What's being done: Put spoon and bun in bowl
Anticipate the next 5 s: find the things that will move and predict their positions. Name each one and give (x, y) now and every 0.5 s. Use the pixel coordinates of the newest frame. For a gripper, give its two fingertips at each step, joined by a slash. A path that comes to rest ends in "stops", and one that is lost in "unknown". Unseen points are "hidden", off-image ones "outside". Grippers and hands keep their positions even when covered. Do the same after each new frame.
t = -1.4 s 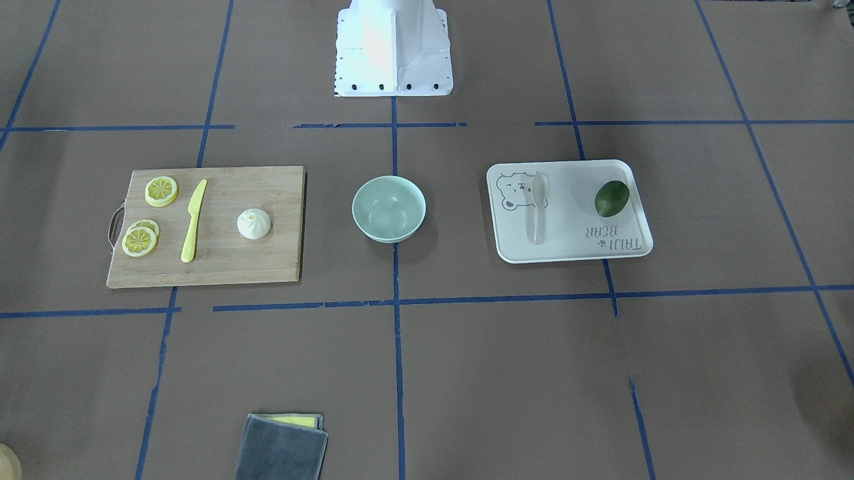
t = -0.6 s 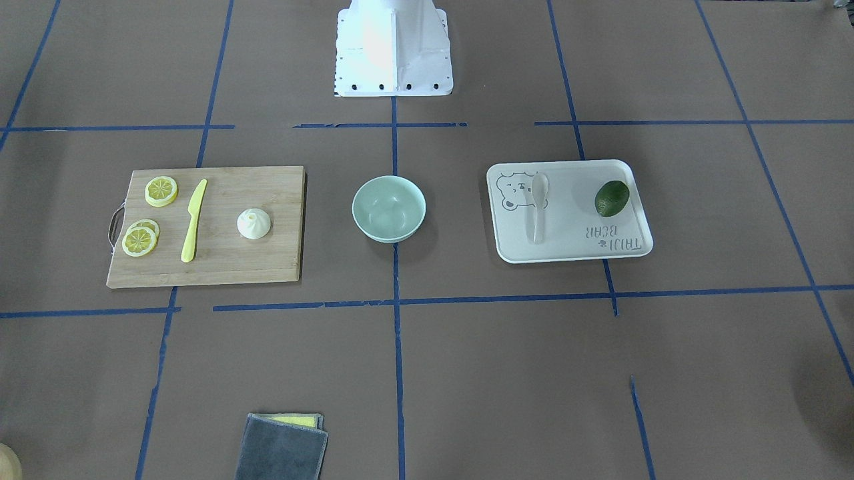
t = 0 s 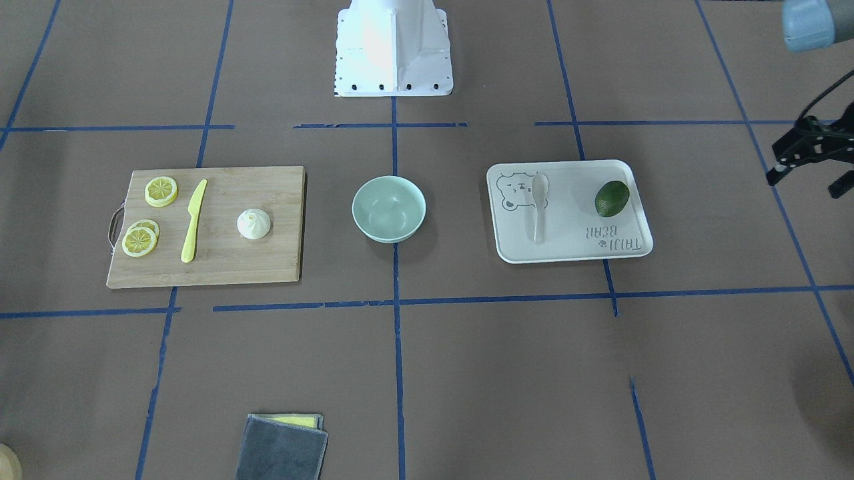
white spoon: (539, 205) (539, 205) (539, 205) (539, 205) (539, 205) (539, 205) (539, 205) (539, 203) (527, 200) (485, 203) (442, 206)
robot's left gripper: (777, 193)/(722, 181) (659, 207)/(611, 198) (593, 218)/(548, 213) (574, 223)/(532, 221) (561, 223)/(524, 221) (554, 225)/(524, 223) (545, 225)/(531, 224) (541, 215)/(533, 215) (516, 218)/(507, 219) (462, 227)/(454, 228) (447, 228)/(439, 229)
robot's right gripper: outside outside outside (43, 211)/outside (103, 217)/(53, 219) (121, 218)/(70, 220) (123, 217)/(72, 219) (130, 217)/(80, 219) (194, 219)/(144, 220) (264, 216)/(215, 218) (273, 221)/(226, 221)

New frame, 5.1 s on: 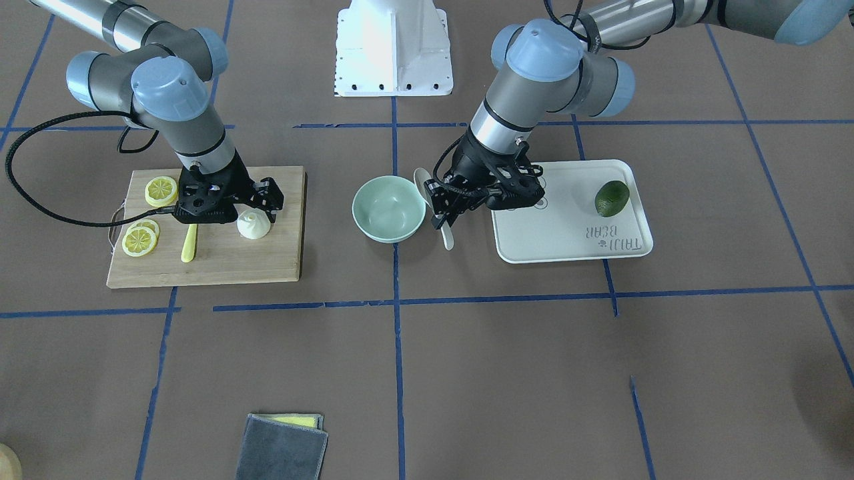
white spoon: (434, 207) (421, 212) (408, 217) (396, 222) (388, 225) stops
white round bun: (254, 223) (253, 223) (252, 224) (250, 223) (249, 221) (262, 222) (314, 216) (365, 210) (392, 207) (398, 208) (402, 208)
robot's left gripper: (445, 227)/(436, 228) (436, 227)/(428, 228) (419, 238)/(411, 240) (404, 238)/(396, 240) (416, 229)/(388, 233) (455, 210)/(410, 212) (543, 217)/(490, 216) (657, 228)/(599, 226) (761, 238)/(694, 232) (804, 241)/(734, 235) (853, 236)/(781, 228)
robot's right gripper: (272, 221)/(226, 222) (266, 224)/(234, 225) (256, 224)/(246, 224) (251, 221)/(243, 221) (251, 220)/(246, 220) (288, 219)/(283, 219) (355, 211)/(350, 212) (389, 206)/(382, 207) (411, 199)/(375, 205) (418, 195)/(370, 203) (394, 195)/(344, 203)

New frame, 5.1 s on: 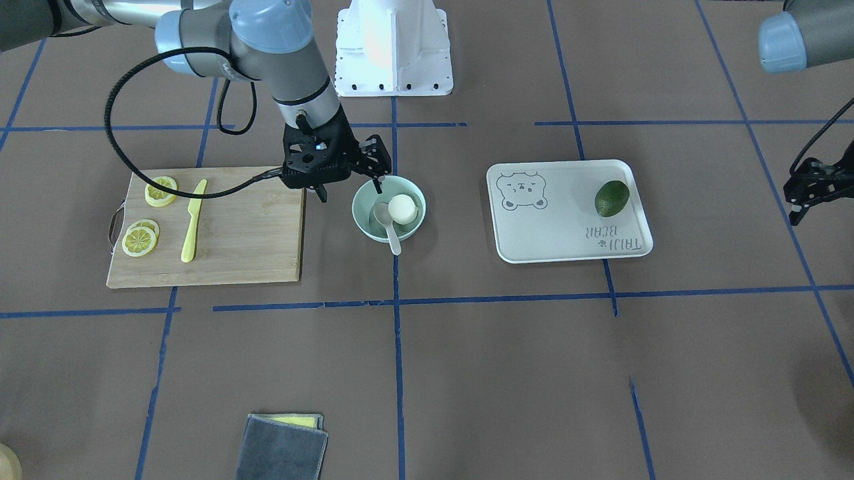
robot's left gripper: outside/(795, 223) outside/(844, 193) outside outside outside outside stops
robot's right gripper: (380, 193)/(329, 201) (296, 192)/(239, 203) (170, 202)/(108, 214) (17, 198)/outside outside outside outside outside outside stops

